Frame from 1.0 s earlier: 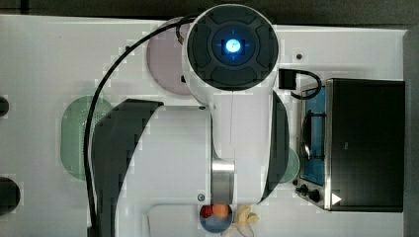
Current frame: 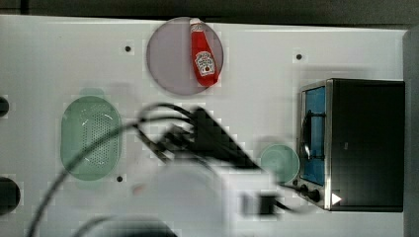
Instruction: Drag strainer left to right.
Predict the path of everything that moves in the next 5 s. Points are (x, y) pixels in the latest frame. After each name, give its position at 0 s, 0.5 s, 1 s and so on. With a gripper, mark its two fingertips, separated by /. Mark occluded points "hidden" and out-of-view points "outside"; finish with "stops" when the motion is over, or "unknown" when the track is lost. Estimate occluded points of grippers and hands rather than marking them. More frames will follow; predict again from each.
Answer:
green oval strainer: (91, 137) (91, 137) (91, 138) (92, 139) (99, 139) (109, 139) (114, 141) (144, 142) (181, 137) (209, 136) (225, 139)
robot gripper: (164, 187)/(182, 198) (72, 157)/(88, 165) (72, 155)/(82, 160) (90, 144)/(99, 147) (107, 137)/(114, 139) (118, 136)/(125, 138) (122, 139)/(129, 141) (153, 138)/(160, 140) (190, 133)/(197, 135) (218, 132)/(225, 134) (234, 135)/(241, 137)

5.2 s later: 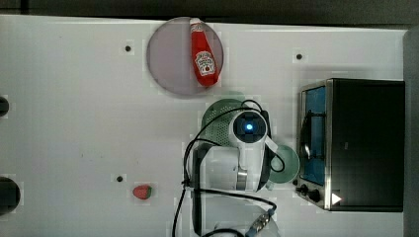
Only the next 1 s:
robot gripper: (238, 136)/(245, 137) (236, 144)/(247, 146) (234, 152)/(249, 154)

